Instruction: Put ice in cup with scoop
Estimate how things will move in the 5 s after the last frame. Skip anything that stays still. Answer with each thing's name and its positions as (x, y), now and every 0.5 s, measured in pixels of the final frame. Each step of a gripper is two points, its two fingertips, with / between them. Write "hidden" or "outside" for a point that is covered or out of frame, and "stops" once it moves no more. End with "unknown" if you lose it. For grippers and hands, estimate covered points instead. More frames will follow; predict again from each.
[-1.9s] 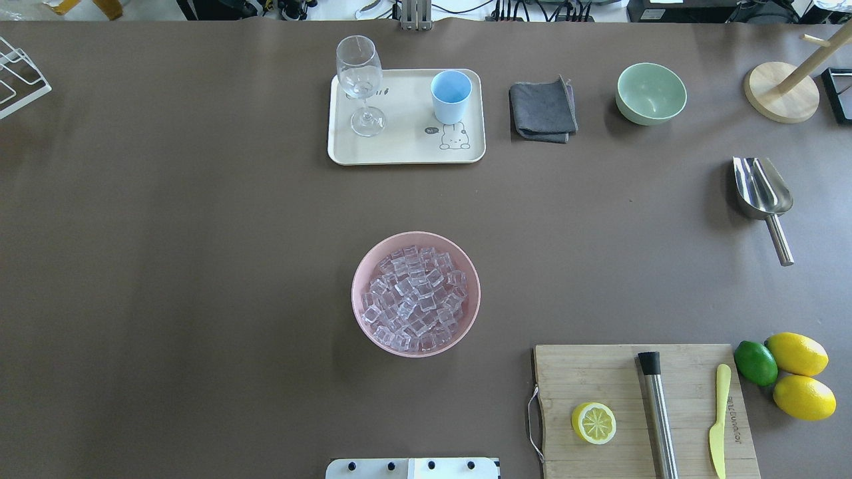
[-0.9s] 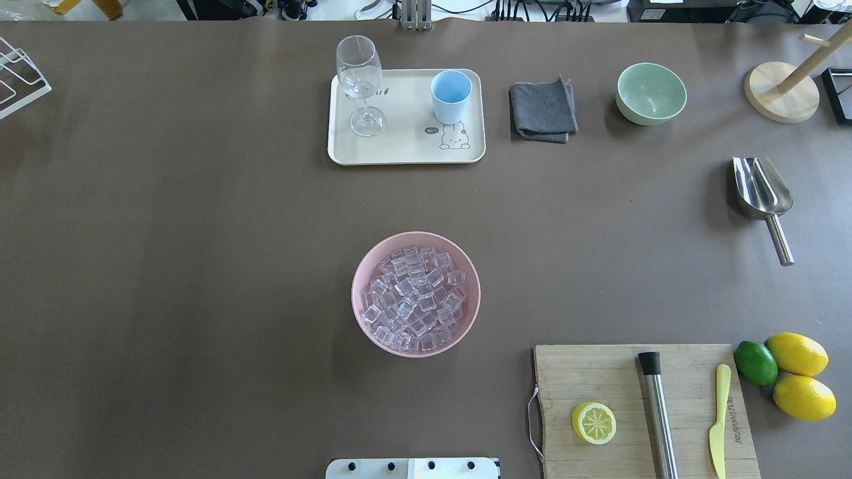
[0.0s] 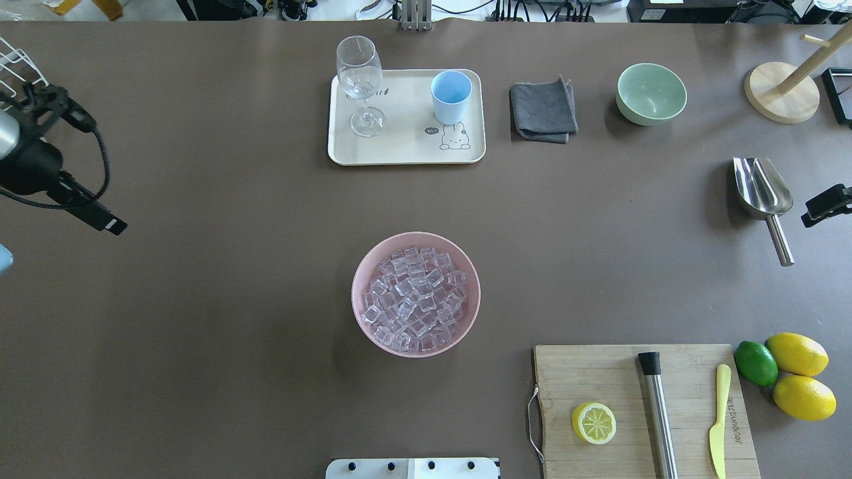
metal scoop: (764, 202) (764, 202) (764, 202) (764, 202) (764, 195) (764, 186) (765, 175) (766, 160) (745, 135) (619, 194) (601, 223)
robot's left gripper: (93, 201)/(121, 228) (209, 235)/(222, 276) (280, 278)/(282, 326) (301, 260)/(301, 309) (326, 256)/(319, 306) (344, 262)/(336, 310) (356, 271)/(348, 319) (362, 277)/(354, 326) stops
robot's right gripper: (807, 221)/outside (784, 227)/(831, 222) (762, 234)/(809, 230) (751, 246)/(798, 242) (757, 251)/(785, 249) (767, 253)/(777, 252) (773, 236)/(786, 234) (773, 211)/(785, 206) (742, 202)/(750, 191) (688, 224)/(692, 210) (665, 263)/(666, 248)

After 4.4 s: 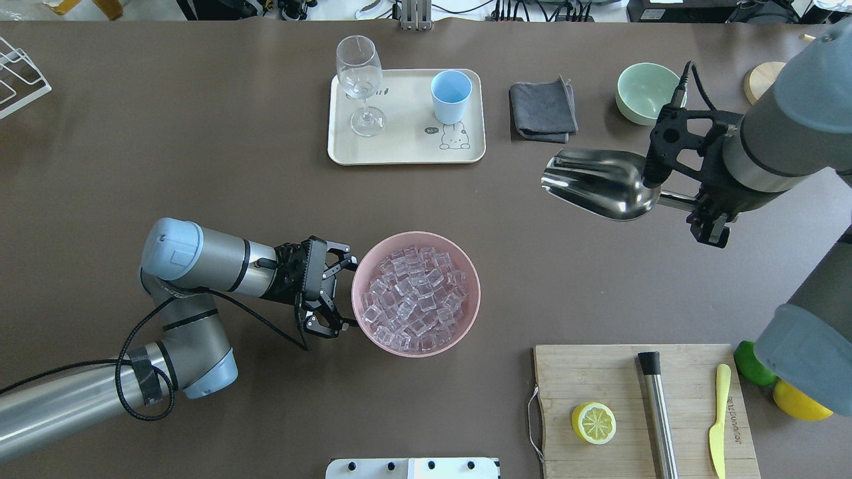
metal scoop: (622, 189) (604, 218) (584, 245) (550, 255) (521, 263) (504, 269) (496, 272) (489, 275) (479, 278) (460, 276) (445, 279)
small heap of clear ice cubes: (414, 279) (414, 279) (414, 279) (414, 279) (414, 279) (414, 279) (414, 279) (412, 279) (407, 279) hidden (391, 274)
robot's right gripper: (696, 218)/(700, 204) (666, 258)/(667, 243) (659, 268)/(658, 253) (630, 268)/(629, 253) (594, 264)/(592, 249) (576, 276)/(575, 262) (572, 282)/(571, 267) (570, 285)/(568, 270) (557, 287)/(557, 273) (535, 283)/(535, 269) (516, 284)/(517, 271)

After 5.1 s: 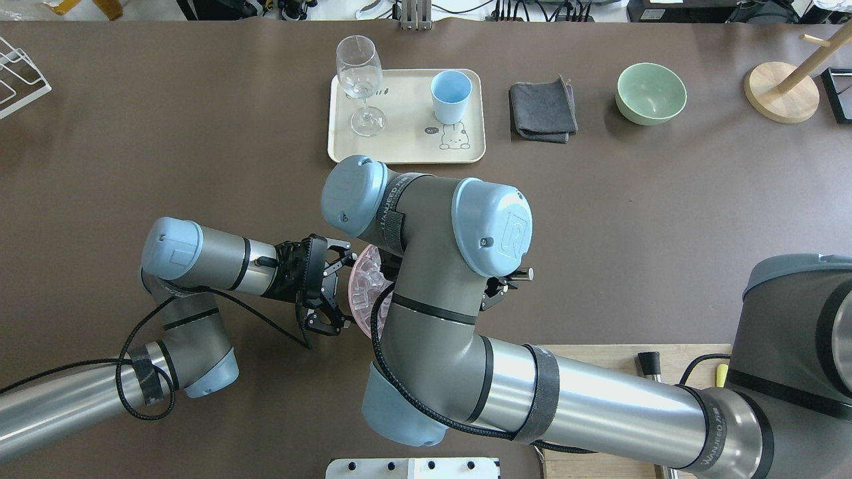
metal scoop: (443, 279) (441, 281) (440, 283) (439, 284) (437, 279) (437, 278) (439, 279) (442, 281) (459, 266) (490, 227) (523, 177)
clear ice cube: hidden hidden hidden (387, 245) (397, 233) (392, 210) (367, 180) stops
clear ice cube: (367, 286) (367, 286) (367, 286) (365, 287) (368, 340) (375, 396) stops
small heap of clear ice cubes: (391, 274) (391, 273) (392, 272) (393, 270) (397, 268) (402, 268) (404, 269) (407, 270) (425, 255) (458, 216) (494, 166)
robot's left gripper: (365, 272)/(358, 321) (364, 272)/(358, 321) (364, 272)/(358, 320) (366, 272)/(360, 320) (367, 272)/(361, 320) (366, 273)/(360, 320) (365, 273)/(359, 321) (365, 273)/(359, 320) (361, 266)/(356, 314) (352, 252)/(347, 299) (335, 228)/(331, 275)
robot's right gripper: (513, 286)/(514, 273) (500, 291)/(502, 278) (505, 295)/(507, 282) (501, 300)/(503, 288) (490, 300)/(494, 288) (491, 301)/(494, 289) (497, 305)/(501, 292) (499, 308)/(503, 295) (517, 311)/(520, 298) (563, 259)/(569, 247) (630, 205)/(638, 195)

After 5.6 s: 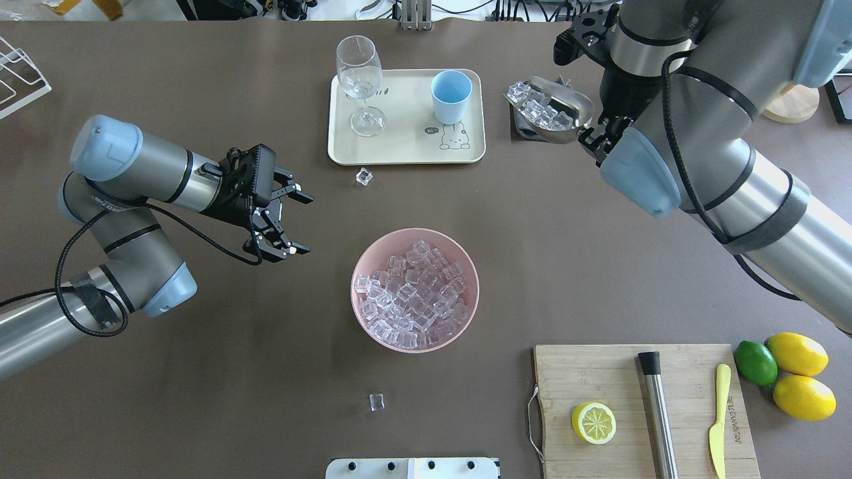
metal scoop: (564, 116) (545, 97) (530, 90) (519, 88) hidden hidden hidden (493, 94) (491, 93) hidden hidden
small heap of clear ice cubes: (538, 105) (516, 88) (498, 80) (484, 80) hidden hidden hidden hidden (441, 97) stops
robot's left gripper: (310, 206)/(305, 252) (288, 193)/(284, 238) (271, 187)/(267, 232) (246, 172)/(246, 215) (205, 169)/(212, 210) (171, 168)/(185, 206) (74, 140)/(101, 175) outside outside outside outside
robot's right gripper: (604, 173)/(614, 166) (574, 149)/(585, 142) (551, 136)/(561, 129) (540, 138)/(550, 131) (533, 137)/(544, 131) (522, 133)/(532, 127) (520, 133)/(530, 126) (523, 128)/(534, 121) (527, 126)/(537, 118) (549, 124)/(559, 116) (616, 134)/(627, 125)

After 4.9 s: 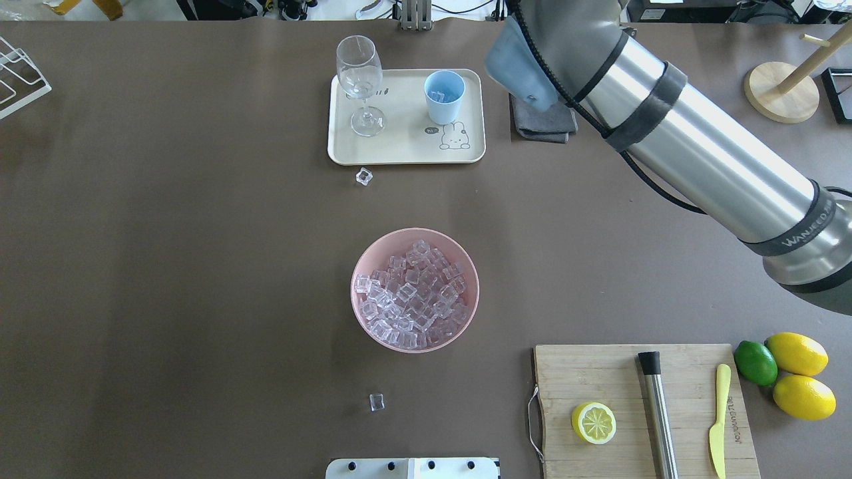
metal scoop: hidden hidden (752, 154) (758, 178) (738, 194) (724, 211) (721, 217) stops
robot's right gripper: (607, 130)/(618, 122) (707, 175)/(720, 167) (775, 210)/(789, 205) (768, 231)/(782, 229) (740, 254)/(753, 252) (731, 272)/(744, 271) (721, 273)/(736, 272) (703, 252)/(758, 248) (782, 180)/(844, 186) outside outside

